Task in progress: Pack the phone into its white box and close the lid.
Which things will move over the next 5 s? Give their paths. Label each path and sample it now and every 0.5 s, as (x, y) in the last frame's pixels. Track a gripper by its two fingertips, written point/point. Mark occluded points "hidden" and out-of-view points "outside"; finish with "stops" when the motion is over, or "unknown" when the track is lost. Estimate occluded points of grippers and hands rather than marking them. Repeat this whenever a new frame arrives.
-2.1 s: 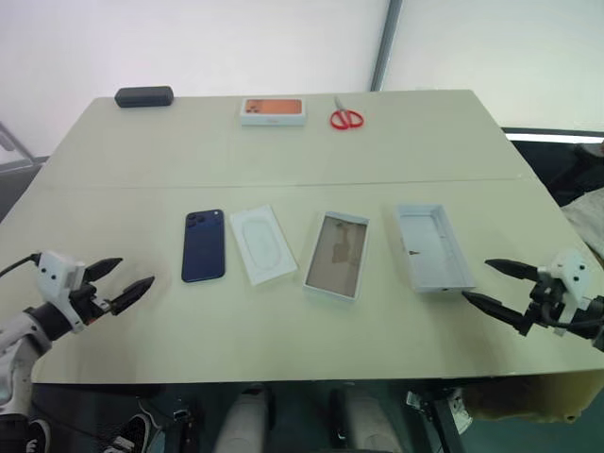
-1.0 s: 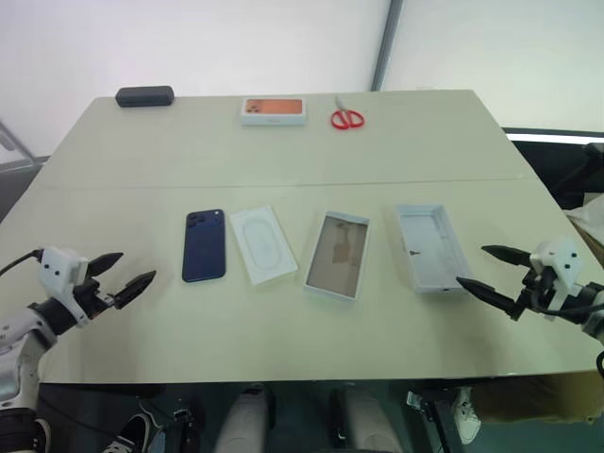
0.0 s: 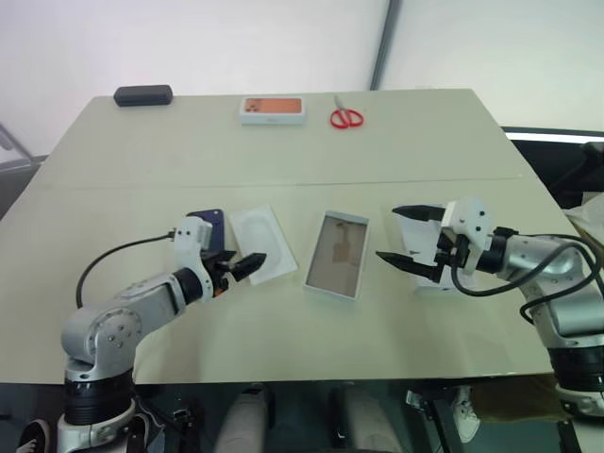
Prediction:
left gripper: (237, 252)/(267, 255) (253, 247)/(270, 243) (260, 243)/(269, 236) (253, 244)/(261, 237) (258, 248)/(264, 243) (258, 251)/(262, 245) (254, 253)/(258, 249) (243, 232)/(248, 228) (236, 229)/(241, 226) (243, 243)/(249, 239) (259, 252)/(264, 247)
right gripper: (392, 210)/(376, 252) (394, 208)/(377, 250) (395, 207)/(378, 249) (394, 207)/(377, 248) (394, 206)/(377, 247) (394, 207)/(377, 249) (383, 211)/(366, 253) (333, 232)/(320, 272) (323, 237)/(310, 277) (327, 236)/(314, 276) (328, 234)/(316, 275)

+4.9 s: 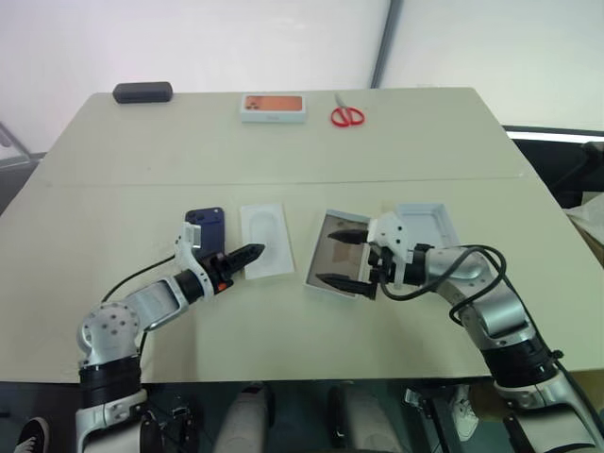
white insert tray: (266, 241) (274, 234) (275, 226) (278, 216) (280, 204) (289, 211) (310, 220) (319, 233) stops
white box base with brown interior: (337, 256) (337, 256) (333, 253) (328, 249) (322, 243) (320, 239) stops
left gripper: (260, 251)/(265, 246) (257, 255)/(260, 252) (257, 246)/(260, 243) (257, 236)/(260, 233) (259, 225)/(261, 223) (266, 232)/(270, 229) (287, 239)/(290, 237) (300, 244)/(303, 243) (299, 243)/(308, 237) (252, 221)/(275, 228) (219, 220)/(242, 229)
right gripper: (327, 235)/(315, 276) (329, 232)/(317, 272) (324, 246)/(315, 276) (316, 265)/(312, 280) (306, 277)/(306, 281) (310, 255)/(310, 291) (368, 223)/(356, 254) (367, 223)/(354, 253) (357, 217)/(343, 247) (313, 236)/(310, 246) (286, 242)/(286, 246)

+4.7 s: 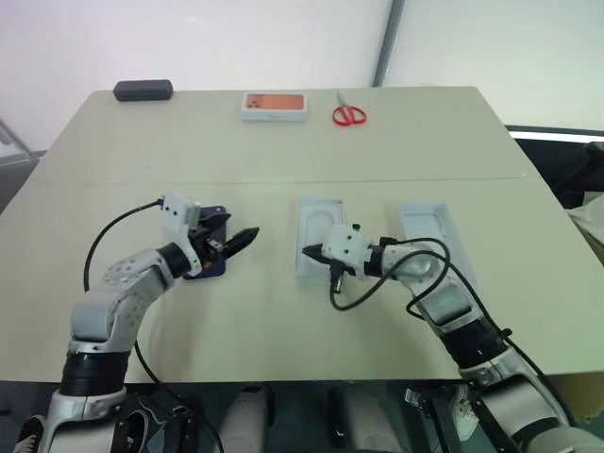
dark blue phone: (206, 243) (201, 244) (197, 245) (196, 245) (203, 244) (212, 242) (214, 240) (213, 240) (213, 238) (216, 230) (230, 215)
left gripper: (231, 214)/(260, 227) (211, 224)/(230, 230) (190, 235)/(201, 232) (178, 241)/(185, 234) (191, 238)/(199, 231) (208, 239)/(216, 231) (214, 244)/(222, 237) (216, 251)/(222, 246) (219, 252)/(223, 248) (223, 244)/(227, 239) (238, 231)/(241, 226)
right gripper: (302, 248)/(302, 252) (275, 238)/(275, 242) (249, 228)/(249, 232) (230, 236)/(230, 240) (228, 249)/(228, 253) (232, 247)/(232, 251) (234, 247)/(234, 250) (235, 247)/(235, 251) (245, 242)/(243, 253) (270, 227)/(261, 258) (301, 245)/(295, 281)

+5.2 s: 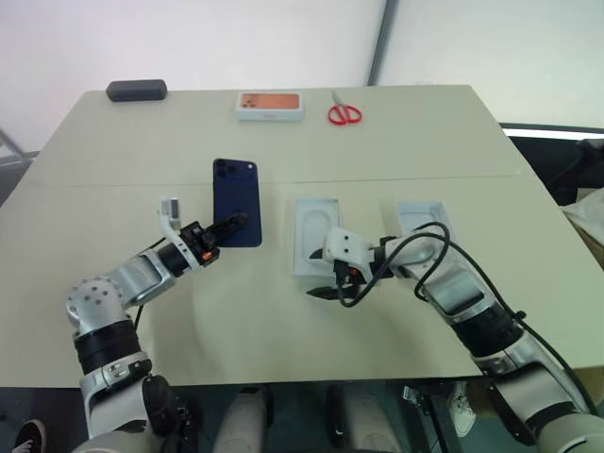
dark blue phone: (237, 203) (245, 207) (248, 207) (249, 212) (260, 221) (272, 236) (279, 245) (279, 249) stops
white insert tray: (317, 236) (321, 239) (289, 247) (282, 249) (282, 249) (280, 249) (279, 249) (279, 249) (279, 249) hidden hidden
white box base with brown interior: (317, 238) (321, 241) (288, 249) (281, 252) stops
left gripper: (244, 221)/(248, 216) (252, 224)/(256, 219) (254, 224)/(258, 219) (256, 229)/(259, 224) (266, 238)/(270, 233) (276, 253)/(280, 249) (279, 257)/(287, 249) (279, 263)/(289, 254) (276, 268)/(286, 260) (263, 266)/(272, 259) (238, 253)/(243, 250)
right gripper: (310, 257)/(306, 293) (311, 266)/(310, 282) (275, 273)/(272, 291) (276, 266)/(270, 302) (313, 235)/(301, 273) (330, 231)/(315, 267) (330, 234)/(315, 270) (324, 235)/(310, 271) (319, 232)/(305, 269) (317, 230)/(302, 267) (312, 245)/(309, 255)

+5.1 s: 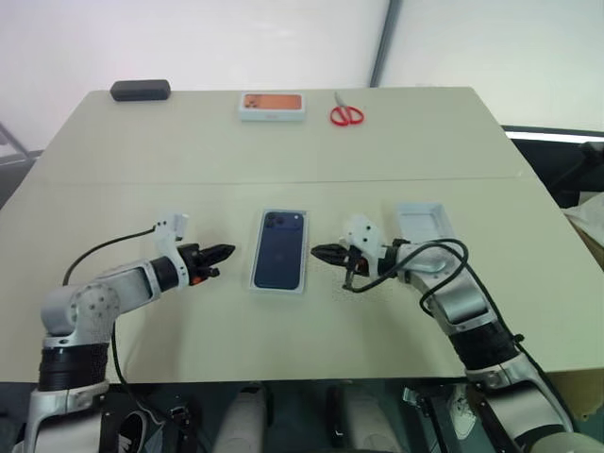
dark blue phone: (279, 250) (302, 246) (325, 241) (344, 239) (336, 237) stops
white box base with brown interior: (278, 252) (301, 248) (324, 244) (344, 242) (337, 240) stops
white box lid with blue phone picture: (434, 246) (437, 248) (440, 249) (443, 250) (442, 246) (447, 246) stops
left gripper: (232, 250)/(236, 247) (261, 249)/(265, 247) (291, 249)/(294, 246) (316, 248)/(319, 246) (303, 250)/(306, 247) (256, 227)/(274, 238) (251, 222)/(270, 242) (262, 225)/(277, 253) (272, 228)/(284, 264) (276, 232)/(286, 271) (278, 234)/(289, 274)
right gripper: (311, 249)/(311, 252) (332, 248)/(331, 251) (352, 247)/(352, 251) (370, 246)/(370, 250) (372, 245)/(372, 248) (388, 218)/(373, 241) (400, 217)/(380, 243) (410, 231)/(396, 246) (420, 244)/(411, 249) (405, 254)/(397, 255) (401, 262)/(394, 260)

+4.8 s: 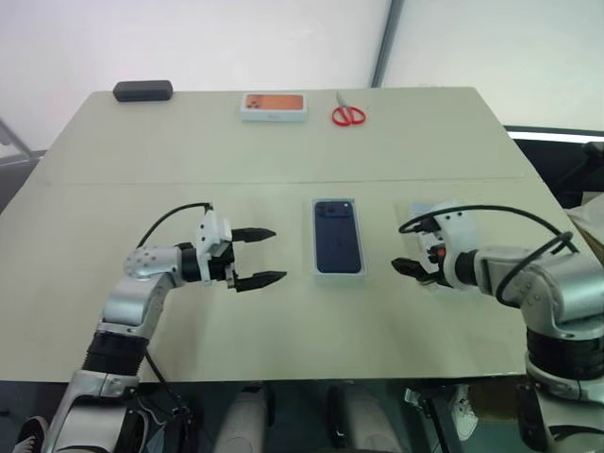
white box lid with blue phone picture: (448, 246) (448, 246) (442, 242) (418, 219) (345, 199) (302, 203) (279, 221) (291, 232) (310, 236) (319, 238) (325, 238)
left gripper: (277, 233)/(288, 273) (279, 235)/(291, 275) (280, 234)/(293, 274) (271, 225)/(286, 262) (252, 208)/(273, 239) (249, 208)/(267, 230) (257, 219)/(266, 229) (280, 227)/(282, 230) (312, 231)/(314, 234) (299, 235)/(301, 238) (285, 247)/(287, 249)
right gripper: (399, 262)/(392, 261) (405, 262)/(398, 257) (407, 254)/(403, 249) (392, 225)/(390, 222) (335, 210)/(332, 207) (299, 212)/(296, 209) (275, 225)/(273, 222) (302, 230)/(299, 226) (347, 226)/(343, 220) (361, 221)/(358, 216) (351, 225)/(349, 222)

